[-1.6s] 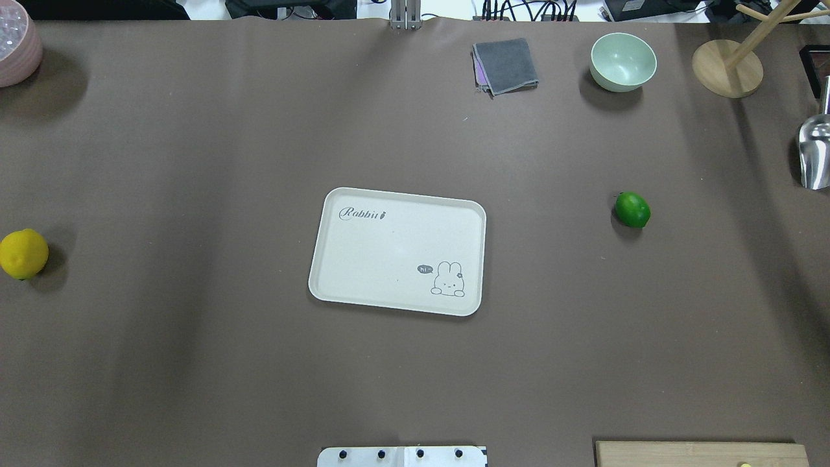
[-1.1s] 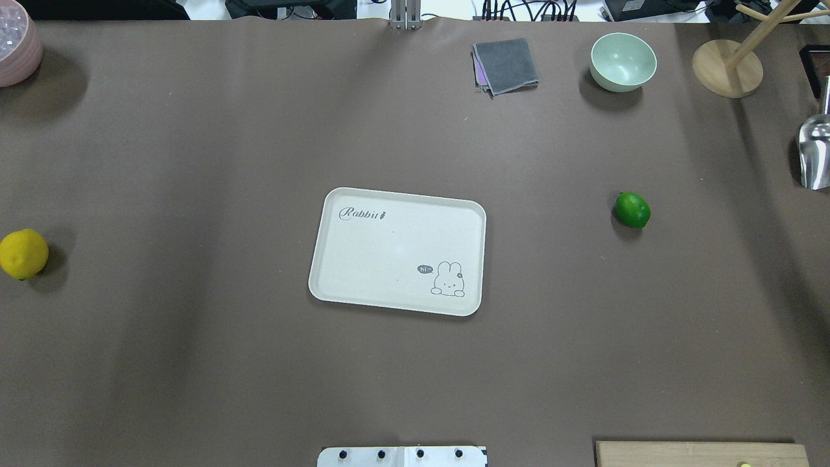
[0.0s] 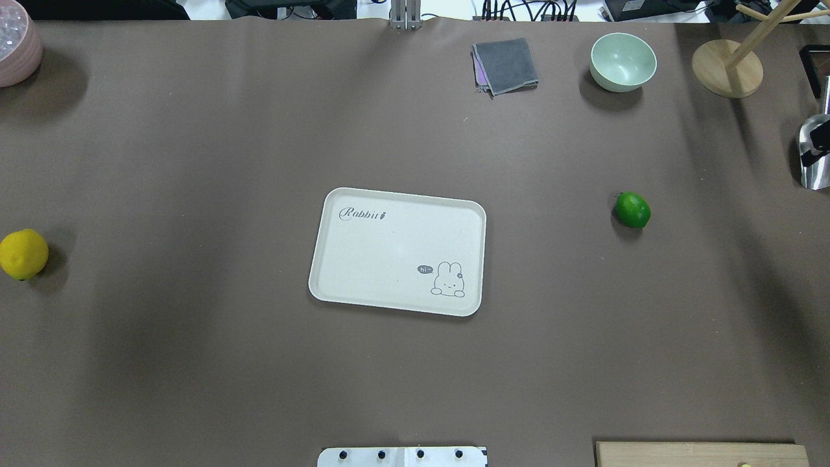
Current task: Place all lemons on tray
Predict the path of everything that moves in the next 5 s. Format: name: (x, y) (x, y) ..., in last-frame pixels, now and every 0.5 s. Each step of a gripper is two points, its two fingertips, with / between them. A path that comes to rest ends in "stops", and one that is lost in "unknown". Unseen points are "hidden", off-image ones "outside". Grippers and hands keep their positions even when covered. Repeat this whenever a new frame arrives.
yellow lemon: (23, 254) (23, 254) (23, 254) (23, 254) (23, 254) (27, 256) (31, 258) (35, 261) (24, 239) (18, 207) (34, 163)
green lime-like lemon: (632, 210) (632, 210) (632, 210) (632, 210) (632, 210) (609, 201) (585, 191) (561, 181) (508, 218) (467, 245) (455, 249)
robot's left gripper: outside outside outside/(5, 235) outside/(17, 242) outside/(33, 241) outside/(39, 249) (15, 260)/(49, 253) (18, 264)/(52, 257) (10, 254)/(44, 248) outside/(31, 202) (9, 162)/(48, 157)
robot's right gripper: (805, 164)/outside (718, 167)/(770, 175) (654, 183)/(703, 184) (611, 200)/(655, 198) (608, 209)/(651, 206) (612, 211)/(644, 210) (609, 196)/(635, 195) (548, 180)/(575, 182) (473, 217)/(501, 219) (448, 250)/(475, 249) (438, 249)/(465, 247)

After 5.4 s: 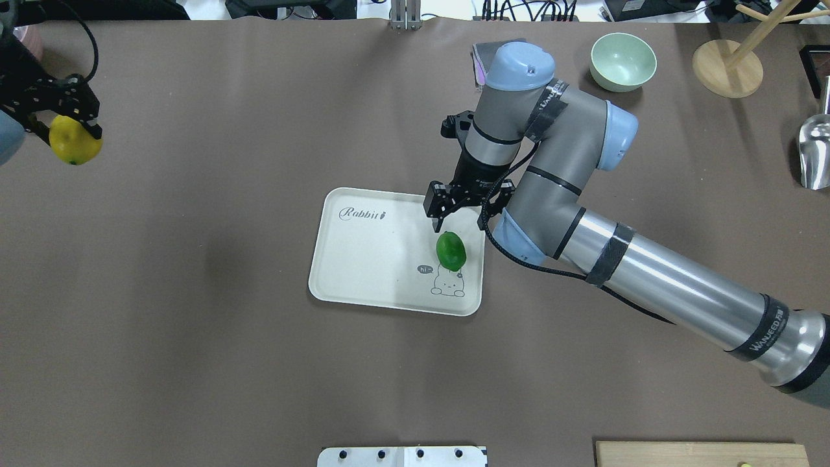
yellow lemon: (75, 139) (174, 150) (262, 199) (322, 250) (338, 274) (342, 269) (341, 269) (337, 271) stops
robot's left gripper: (57, 143)/(97, 136) (158, 156)/(197, 147) (251, 204)/(289, 192) (306, 256)/(341, 241) (319, 278)/(352, 262) (315, 279)/(354, 261) (297, 256)/(343, 232) (208, 189)/(259, 168) (44, 162)/(103, 150) outside outside
robot's right gripper: (439, 229)/(477, 227) (491, 167)/(536, 172) (589, 162)/(628, 167) (660, 167)/(697, 170) (729, 170)/(767, 173) (789, 179)/outside outside outside outside outside outside

